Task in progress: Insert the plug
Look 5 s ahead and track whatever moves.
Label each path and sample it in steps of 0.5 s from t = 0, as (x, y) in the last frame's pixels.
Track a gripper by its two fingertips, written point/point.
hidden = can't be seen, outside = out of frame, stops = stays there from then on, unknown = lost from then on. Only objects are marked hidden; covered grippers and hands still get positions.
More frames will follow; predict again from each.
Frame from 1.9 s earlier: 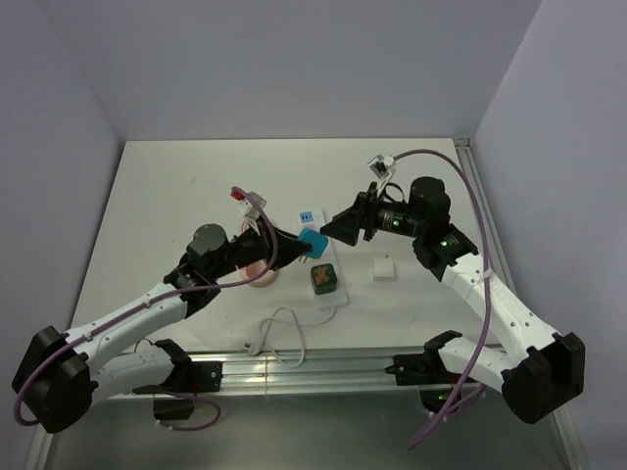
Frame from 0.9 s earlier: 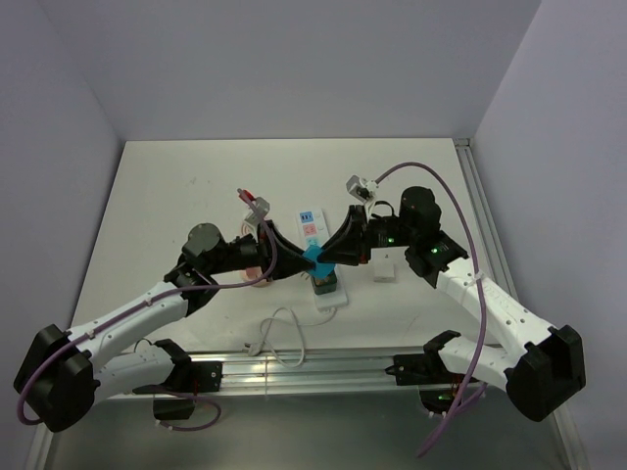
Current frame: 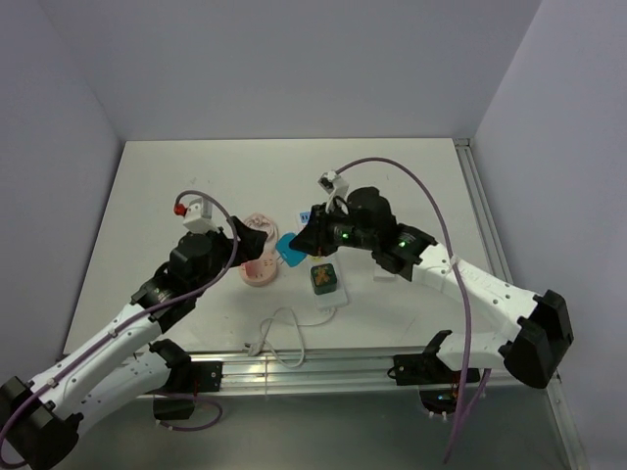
blue plug adapter: (291, 250) (274, 249) (270, 257) (269, 258) (269, 257) (268, 257) hidden hidden hidden hidden hidden
robot's left gripper: (237, 240)/(264, 232) (207, 249)/(233, 232) (211, 257)/(233, 241) (212, 255)/(235, 241) (213, 255)/(237, 243) (216, 261)/(237, 249) stops
robot's right gripper: (291, 243)/(295, 241) (273, 244)/(278, 243) (268, 251)/(273, 250) (268, 250)/(273, 250) (267, 249)/(272, 249) (262, 248)/(267, 246) (262, 251)/(268, 250) (261, 251)/(266, 249) (262, 249)/(267, 247) (269, 248)/(274, 247) (270, 249)/(275, 248)

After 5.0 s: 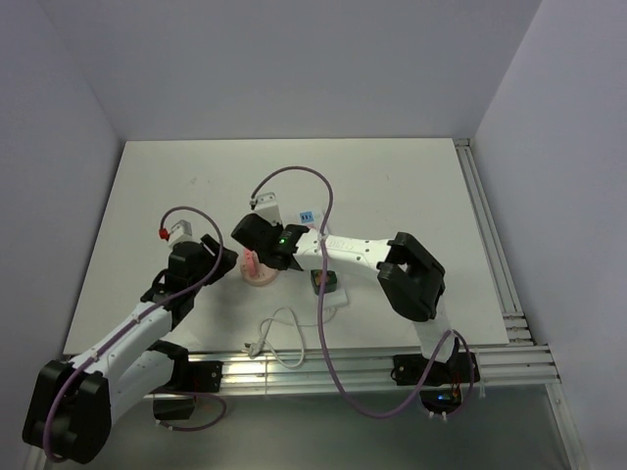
blue plug adapter: hidden (279, 234) (270, 251) (267, 247) (265, 242) (263, 238) (263, 234) (262, 234) (261, 237) stops
robot's left gripper: (220, 263)/(235, 253) (227, 249)/(243, 241) (243, 244)/(254, 243) (249, 243)/(257, 245) (251, 239)/(257, 241) (256, 245)/(260, 246) (253, 244)/(253, 244) (251, 244)/(256, 249) (251, 243)/(256, 248) (253, 239)/(256, 244) (252, 238)/(253, 240)
robot's right gripper: (270, 249)/(275, 248) (278, 234)/(283, 233) (268, 245)/(272, 244) (264, 239)/(268, 239) (266, 235)/(269, 235) (263, 232)/(267, 232) (264, 228)/(267, 228) (264, 231)/(265, 231) stops

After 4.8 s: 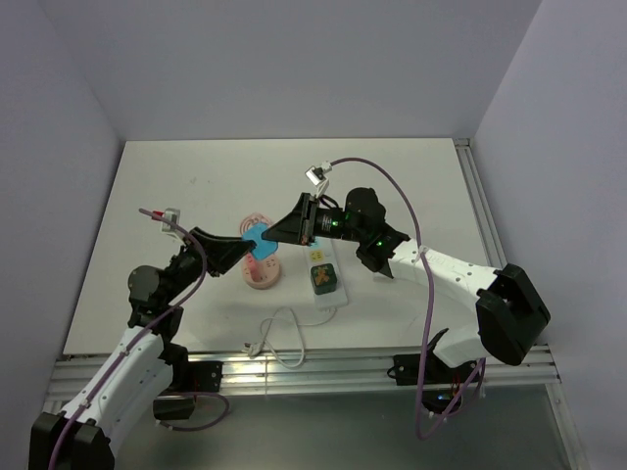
blue plug adapter: (261, 241) (260, 242) (260, 242) (260, 243) (261, 243) (262, 248) (266, 253) (273, 256) stops
robot's left gripper: (252, 239)/(253, 241) (251, 238)/(251, 240) (250, 238)/(250, 240) (252, 241)/(252, 242) (254, 241)/(254, 241) (248, 236)/(252, 239) (228, 235)/(240, 230) (218, 247)/(235, 237) (217, 250)/(236, 241) stops
robot's right gripper: (262, 234)/(264, 235) (260, 233)/(261, 233) (259, 233)/(260, 234) (258, 237)/(260, 238) (258, 241)/(259, 241) (258, 247)/(259, 248) (265, 237)/(269, 237) (269, 255)/(274, 254) stops

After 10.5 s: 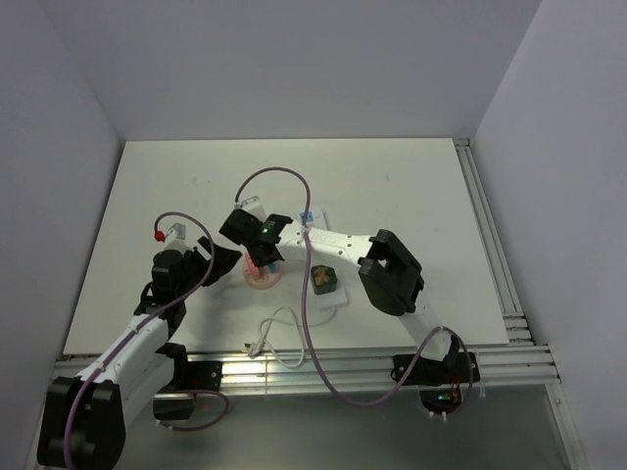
blue plug adapter: (270, 259) (270, 259) (270, 259) (270, 260) (270, 260) (269, 260) (267, 259) (267, 259) (267, 257) (258, 240) (246, 218)
round pink power socket: (262, 271) (262, 271) (262, 271) (262, 271) (262, 271) (262, 271) (262, 271) (262, 271) (261, 269) (253, 250) (242, 227)
robot's left gripper: (223, 263)/(239, 253) (223, 263)/(239, 253) (223, 262)/(239, 252) (221, 262)/(239, 251) (220, 260)/(238, 249) (219, 260)/(238, 249) (220, 255)/(240, 244) (255, 287)/(280, 276) (272, 297)/(297, 286) (250, 259)/(270, 243) (258, 240)/(282, 230)
robot's right gripper: (266, 259)/(271, 257) (265, 260)/(270, 257) (265, 260)/(270, 257) (264, 263)/(272, 260) (266, 268)/(282, 261) (262, 256)/(283, 249) (286, 262)/(307, 255) (329, 245)/(348, 244) (354, 234)/(372, 236) (360, 231)/(378, 234) (364, 255)/(393, 259)

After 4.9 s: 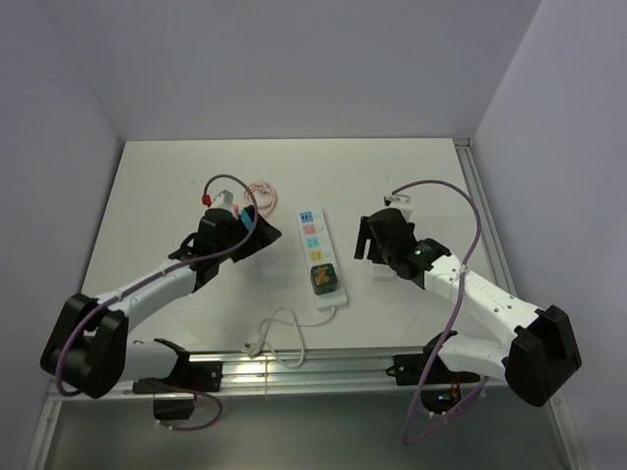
white charger plug: (384, 268) (384, 268) (384, 268) (365, 249) (344, 225) (324, 203) (318, 207) (314, 208) (305, 204) (282, 209) (298, 234)
robot's left gripper: (255, 245)/(279, 232) (255, 246)/(279, 238) (257, 248)/(280, 242) (279, 246)/(299, 247) (291, 233)/(314, 245) (294, 222)/(319, 235) (302, 209)/(329, 221) (311, 210)/(321, 213) (301, 209)/(311, 212) (281, 212)/(288, 213) (293, 235)/(298, 238)
robot's right gripper: (360, 247)/(388, 250) (367, 268)/(395, 271) (367, 270)/(387, 273) (345, 236)/(364, 239) (319, 216)/(331, 228) (315, 198)/(324, 213) (309, 205)/(318, 219) (305, 206)/(313, 221) (306, 205)/(319, 225) (341, 204)/(358, 219) (347, 228)/(367, 235)

